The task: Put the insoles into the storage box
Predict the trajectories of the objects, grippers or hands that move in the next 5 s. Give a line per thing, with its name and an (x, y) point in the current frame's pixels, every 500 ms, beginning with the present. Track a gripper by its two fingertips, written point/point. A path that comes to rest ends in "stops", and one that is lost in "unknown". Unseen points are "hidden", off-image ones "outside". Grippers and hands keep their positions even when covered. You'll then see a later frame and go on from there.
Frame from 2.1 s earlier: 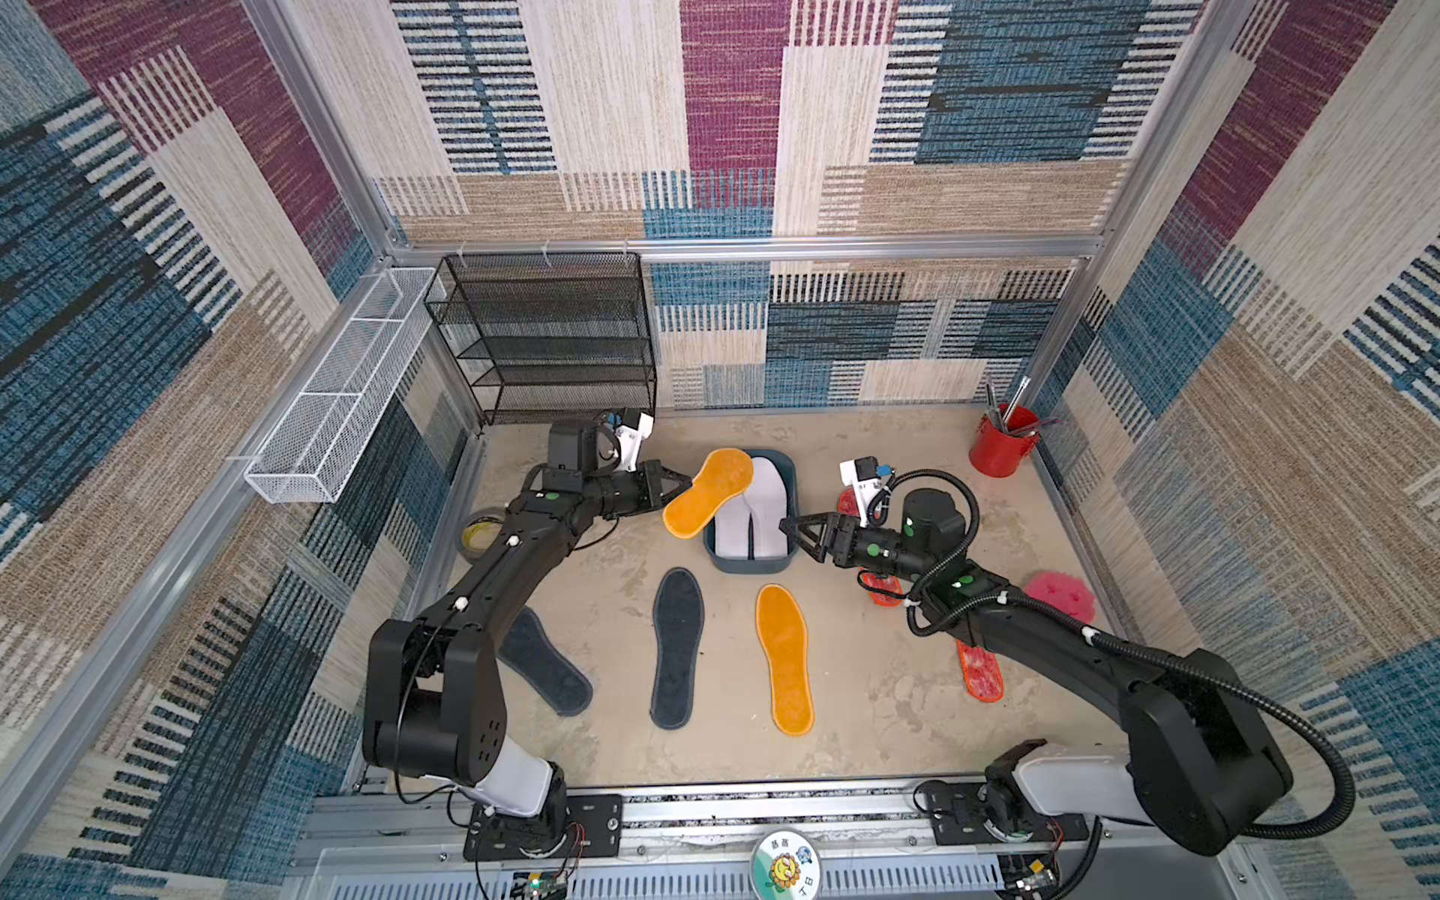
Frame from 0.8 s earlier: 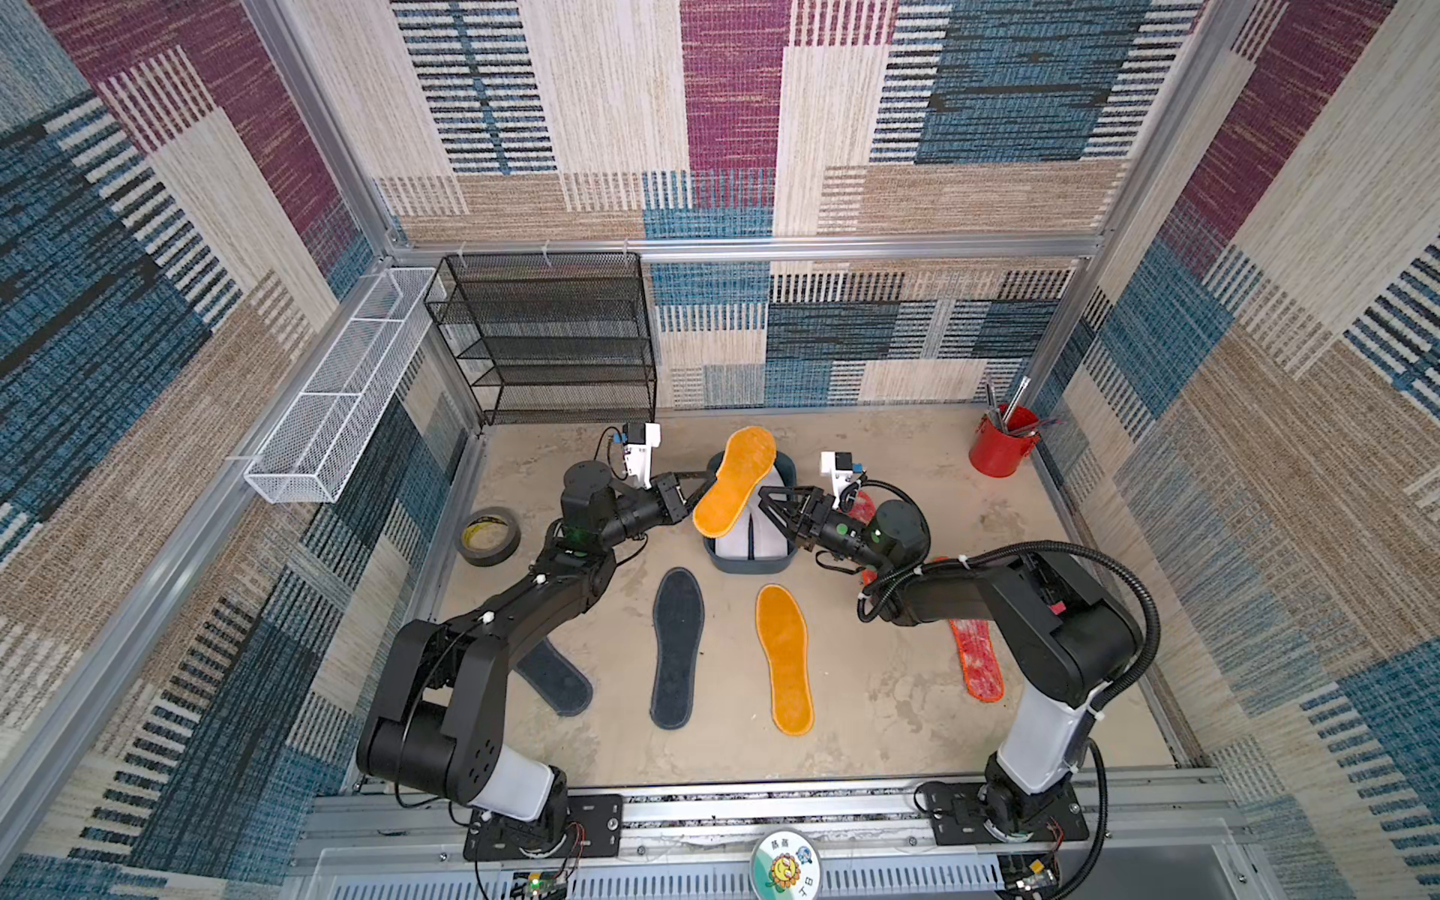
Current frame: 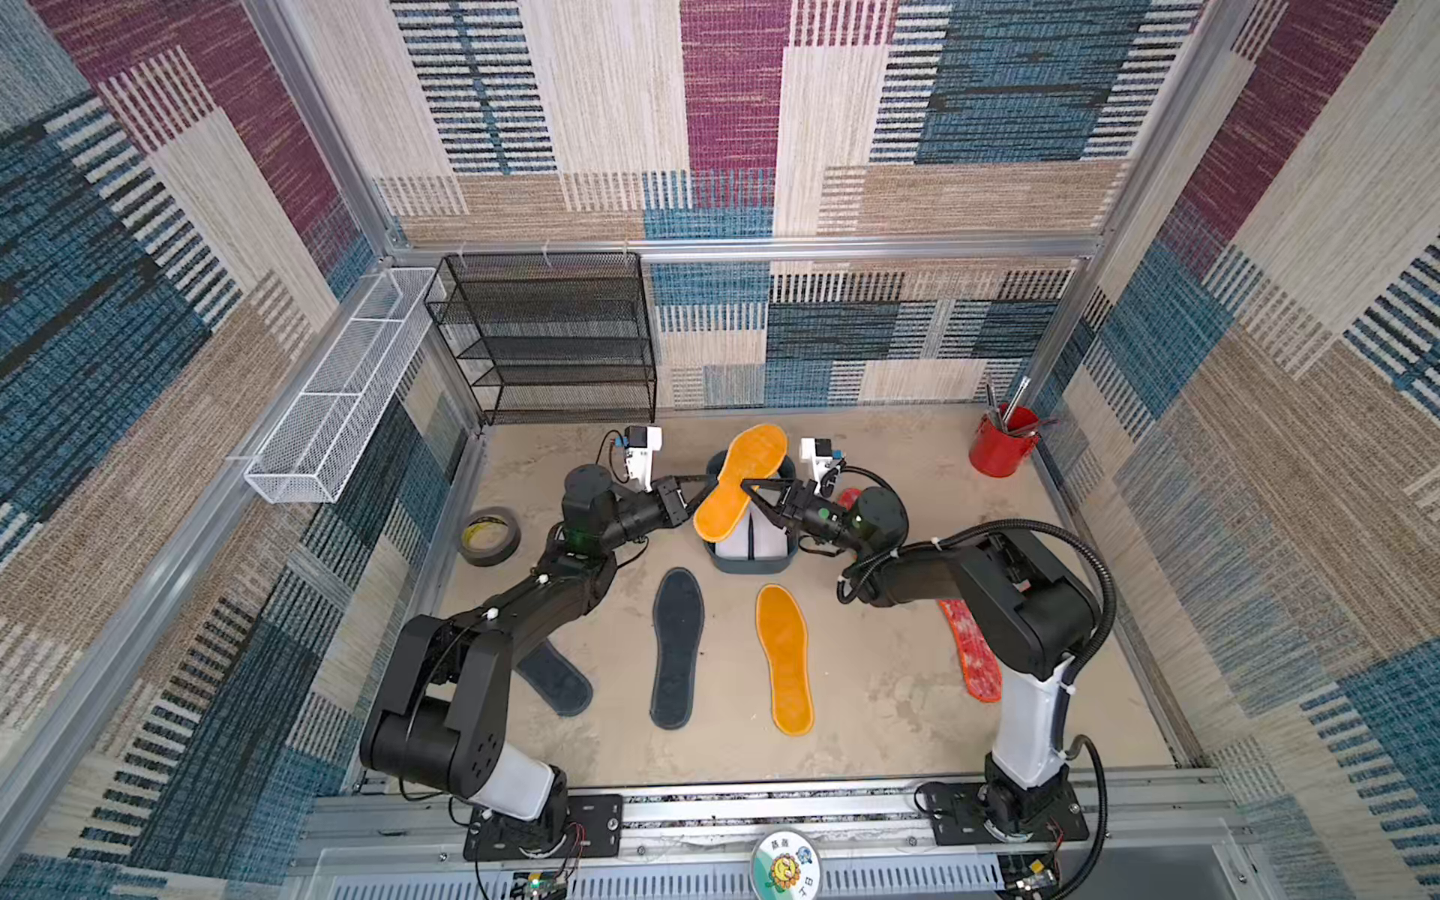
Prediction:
robot's left gripper: (716, 480)/(717, 480) (697, 478)/(714, 474) (650, 476)/(684, 469) (630, 481)/(672, 474) stops
robot's right gripper: (743, 483)/(743, 485) (750, 456)/(751, 456) (756, 488)/(758, 488) (749, 486)/(750, 486) (743, 497)/(745, 497) (740, 507)/(741, 507) (738, 509)/(742, 508) (719, 480)/(759, 476) (723, 506)/(769, 499) (717, 507)/(762, 502) (722, 473)/(769, 469)

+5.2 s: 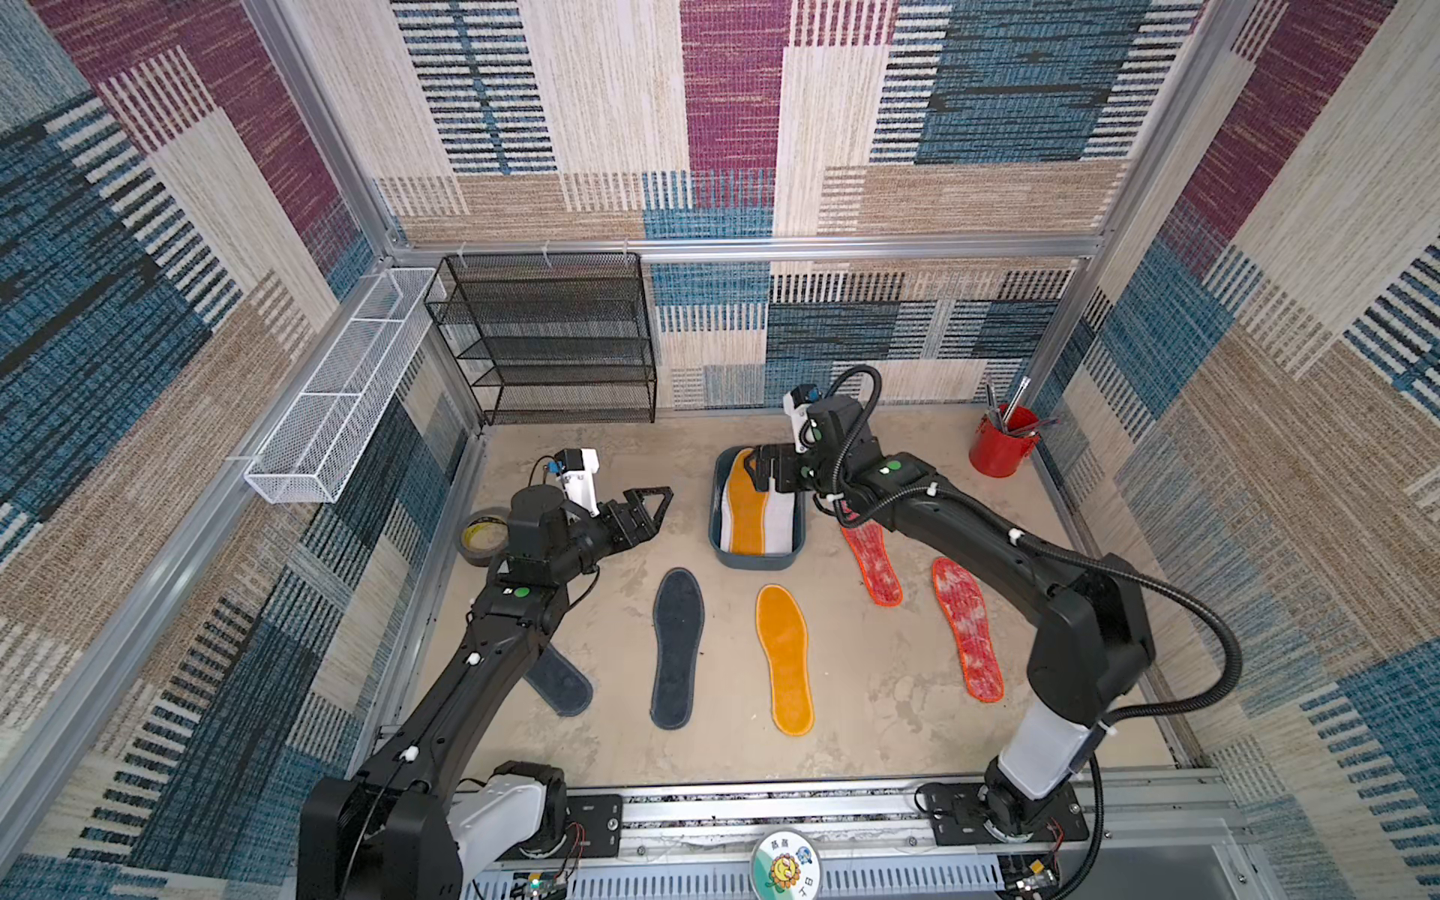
orange insole: (785, 657) (785, 657) (785, 657) (783, 657) (780, 657) (776, 657) (781, 656) (788, 654) (803, 651) stops
robot's left gripper: (635, 506)/(670, 492) (624, 529)/(661, 513) (624, 533)/(661, 516) (621, 532)/(659, 515) (620, 536)/(658, 519) (686, 612)/(714, 595) (732, 667)/(762, 653) (771, 653)/(788, 642) (795, 648)/(796, 647) (793, 649)/(794, 648) (792, 646)/(806, 635)
robot's right gripper: (746, 464)/(796, 460) (805, 625)/(841, 628) (798, 654)/(823, 660) (794, 652)/(799, 654) (804, 631)/(806, 631) (793, 637)/(820, 642) (797, 655)/(825, 658) (801, 664)/(827, 666) (815, 650)/(839, 658) (814, 648)/(838, 657) (807, 644)/(829, 651)

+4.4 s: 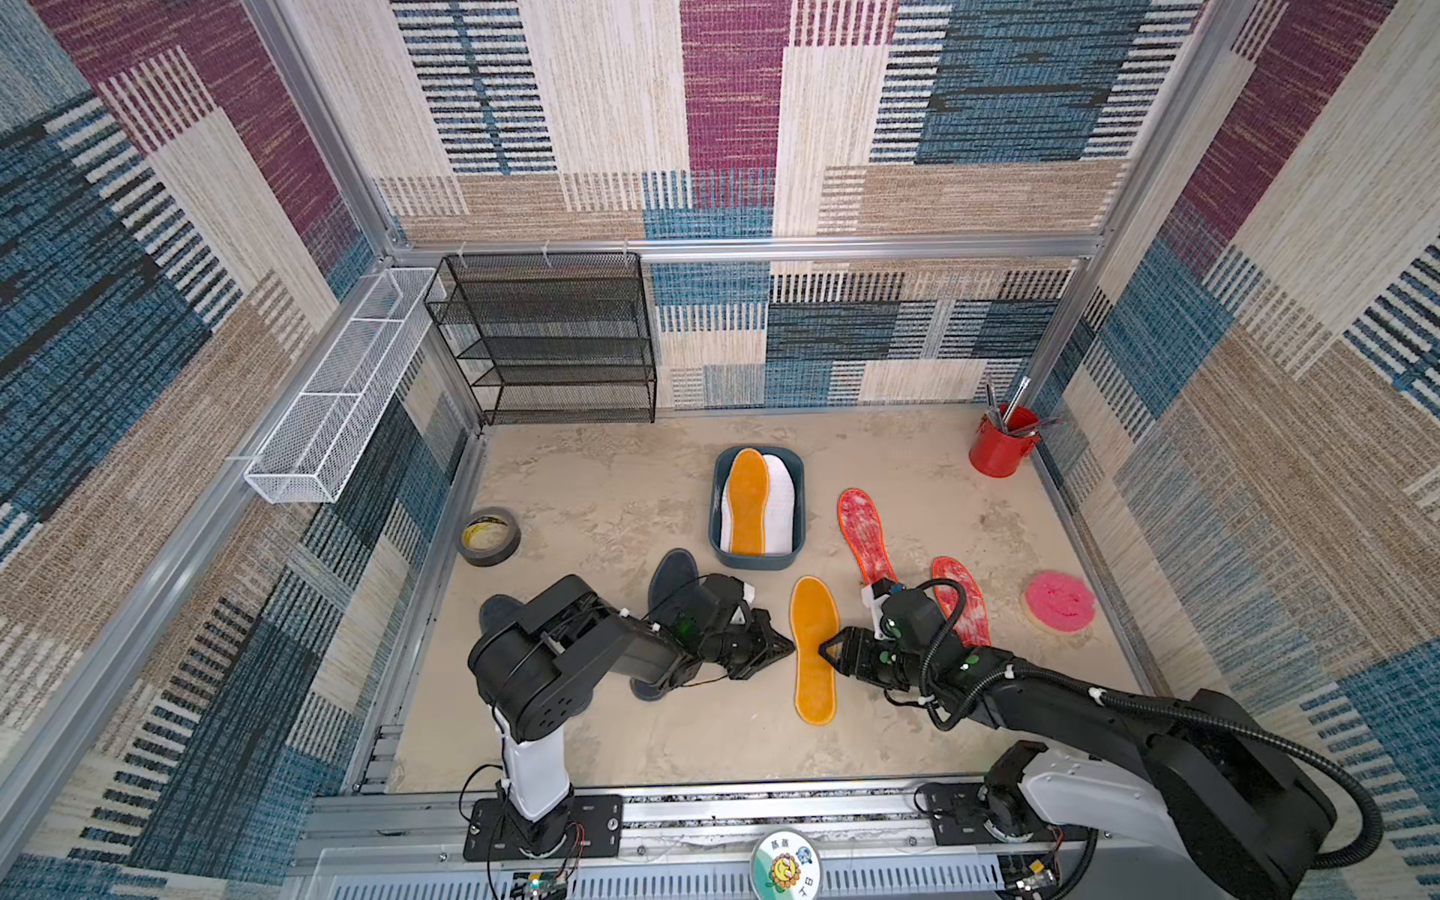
robot's right gripper: (820, 651)/(845, 660) (808, 643)/(829, 650) (808, 653)/(828, 659) (812, 637)/(831, 645) (815, 641)/(837, 653) (811, 642)/(830, 654) (818, 624)/(839, 636) (820, 633)/(843, 646) (832, 611)/(856, 624) (834, 626)/(861, 637) (824, 626)/(849, 634)

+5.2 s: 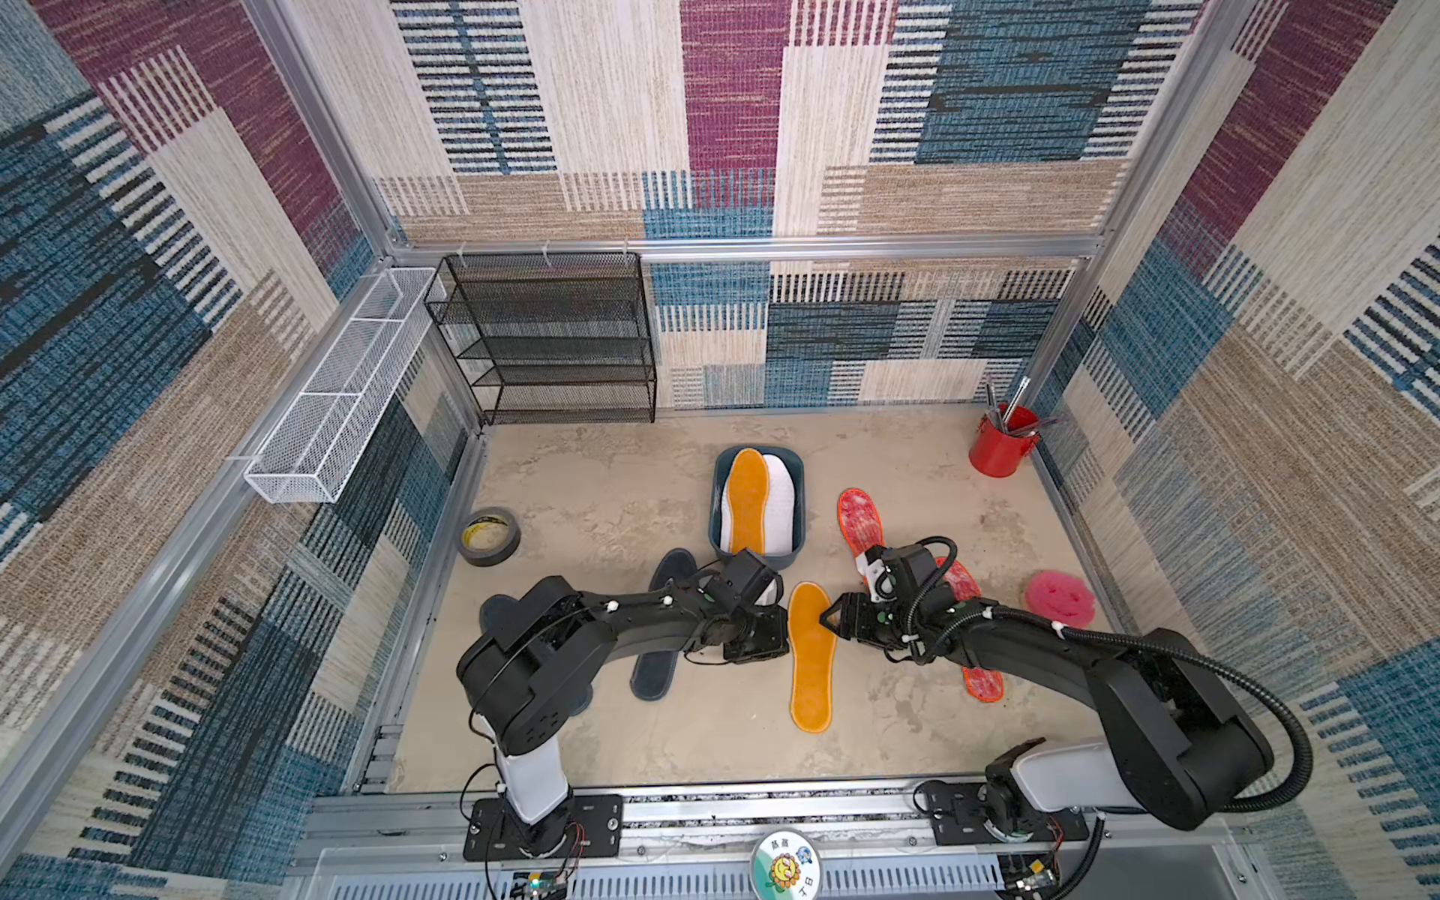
orange insole: (810, 655) (819, 626) (829, 597) (820, 500) (772, 443) (768, 464) (771, 475) (774, 487) stops
robot's left gripper: (787, 649)/(789, 649) (801, 641)/(802, 641) (790, 640)/(791, 640) (723, 590)/(756, 584) (634, 576)/(683, 569) (621, 581)/(671, 573) stops
robot's right gripper: (822, 620)/(847, 627) (807, 614)/(825, 618) (824, 601)/(826, 601) (817, 485)/(819, 485) (769, 434)/(770, 433) (767, 456)/(769, 456) (767, 462)/(769, 462) (770, 474)/(772, 475) (757, 446)/(796, 450) (760, 458)/(807, 457) (738, 478)/(783, 474)

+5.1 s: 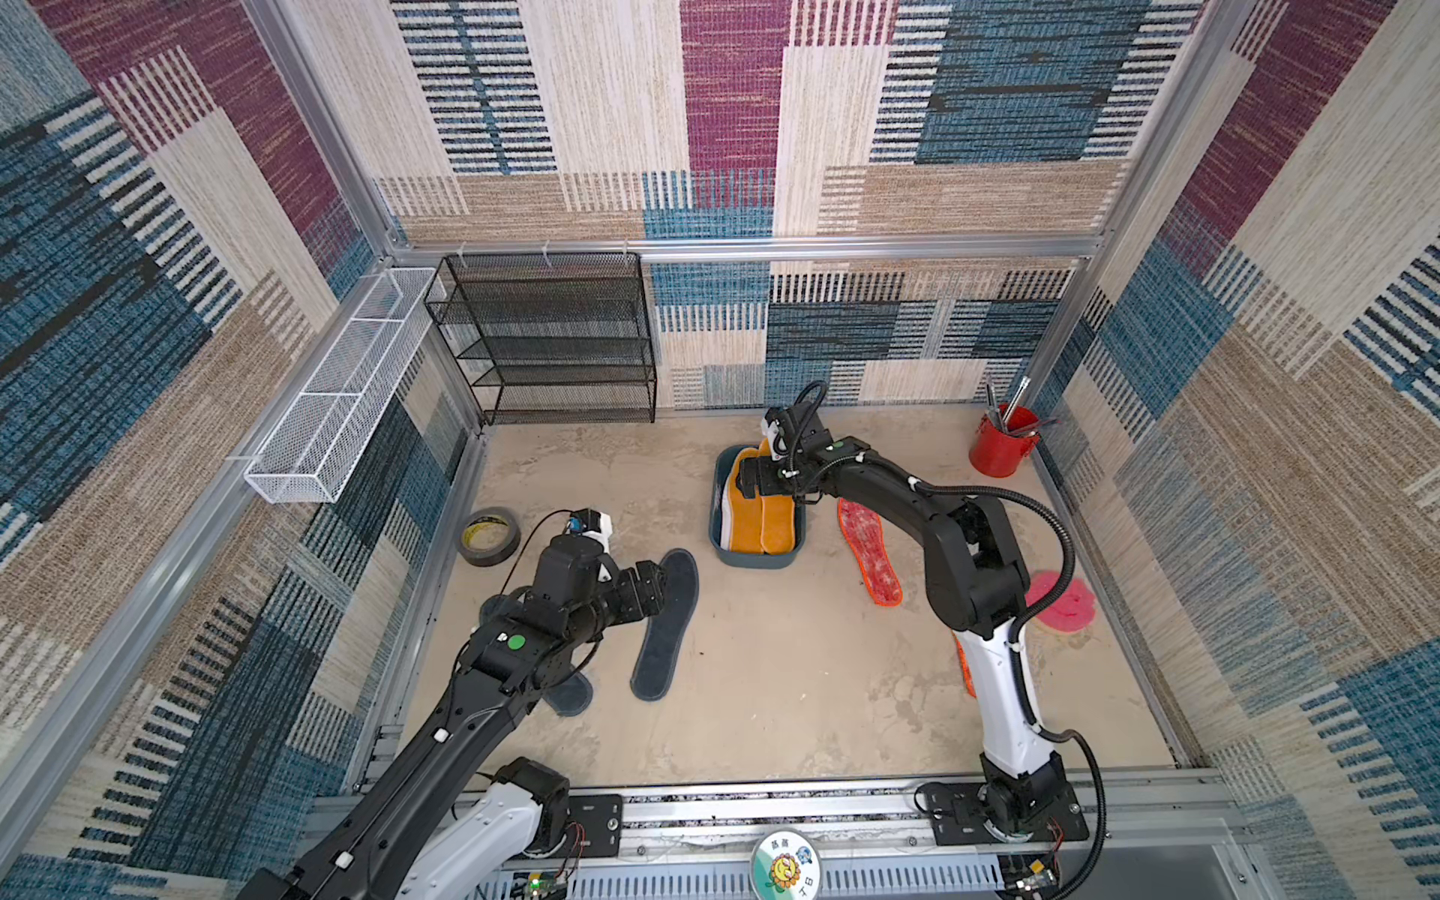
dark grey insole: (533, 655) (533, 655) (533, 655) (533, 655) (533, 655) (533, 655) (533, 655) (534, 650) (538, 625) (543, 601) (544, 589)
robot's left gripper: (617, 582)/(665, 572) (616, 583)/(664, 572) (615, 583)/(663, 571) (615, 584)/(662, 572) (576, 607)/(621, 583) (582, 641)/(611, 608) (570, 638)/(607, 606) (516, 681)/(562, 631) (532, 667)/(570, 626) (566, 617)/(592, 591) (578, 617)/(611, 585)
robot's right gripper: (738, 481)/(783, 478) (734, 457)/(781, 455) (729, 476)/(774, 473) (729, 481)/(774, 478) (734, 427)/(783, 425) (768, 501)/(814, 496) (780, 533)/(825, 530) (777, 532)/(821, 527) (784, 529)/(828, 525) (794, 520)/(837, 518) (797, 519)/(840, 518)

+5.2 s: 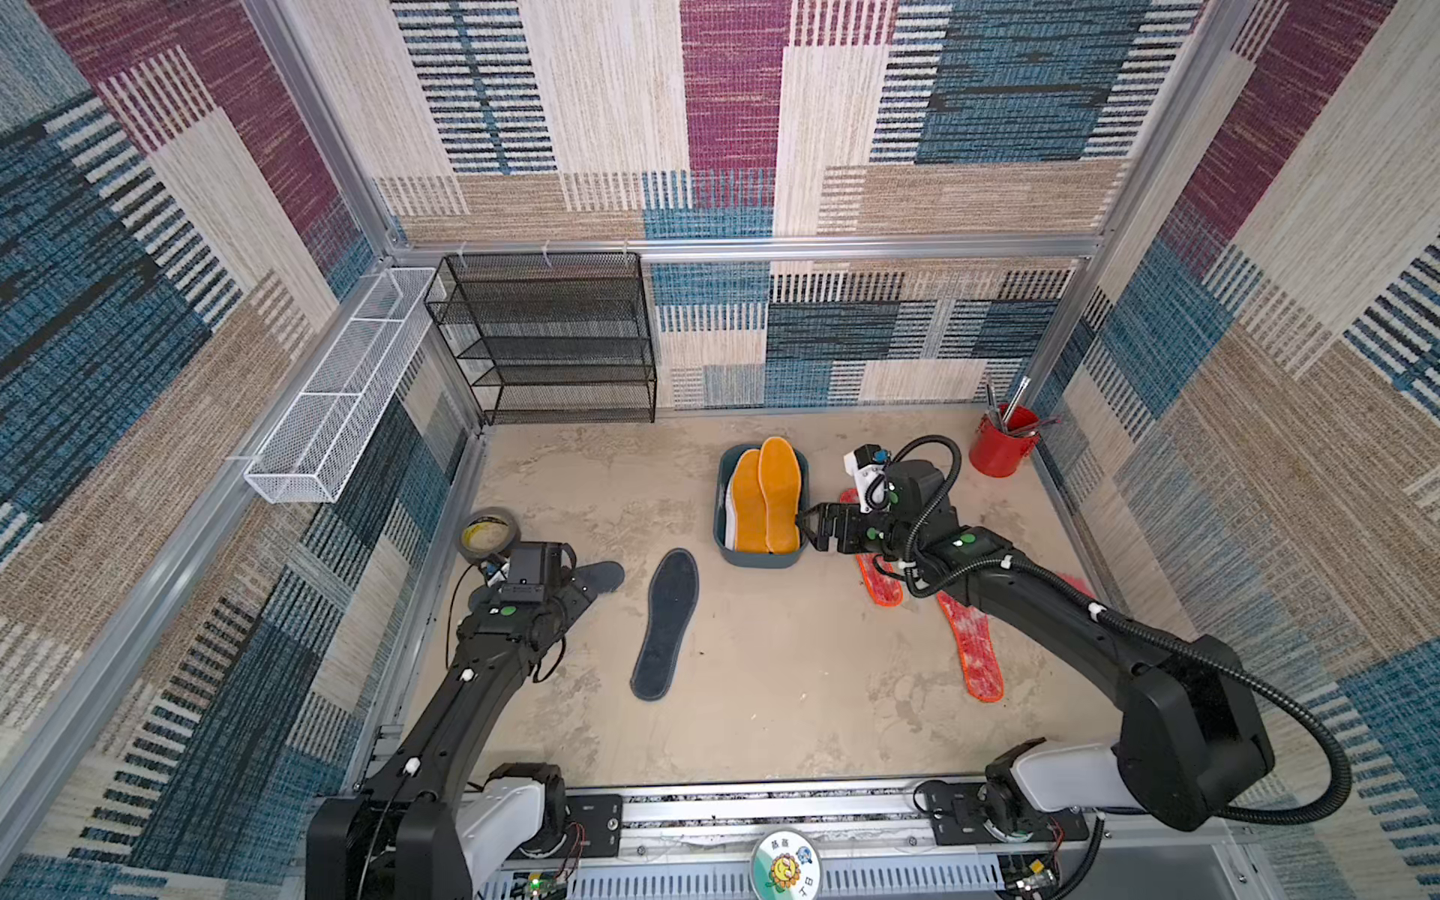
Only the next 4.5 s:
dark grey insole: (666, 621) (666, 621) (666, 621) (668, 624) (675, 654) (682, 679) stops
dark grey insole: (544, 589) (544, 589) (547, 589) (568, 586) (584, 607) (590, 625) (592, 619) (606, 595) (628, 576) (637, 569)
robot's left gripper: (541, 629)/(578, 589) (552, 574)/(588, 536) (587, 566)/(624, 534) (614, 566)/(651, 538) (632, 607)/(670, 578) (568, 654)/(601, 609) (560, 670)/(581, 622) (581, 614)/(595, 585) (617, 582)/(618, 580) (618, 581)/(628, 568)
robot's right gripper: (797, 518)/(841, 517) (807, 516)/(851, 514) (813, 515)/(858, 514) (814, 514)/(860, 513) (813, 513)/(860, 512) (811, 517)/(856, 515) (810, 520)/(855, 515) (811, 518)/(856, 514) (813, 519)/(858, 516) (720, 563)/(760, 551)

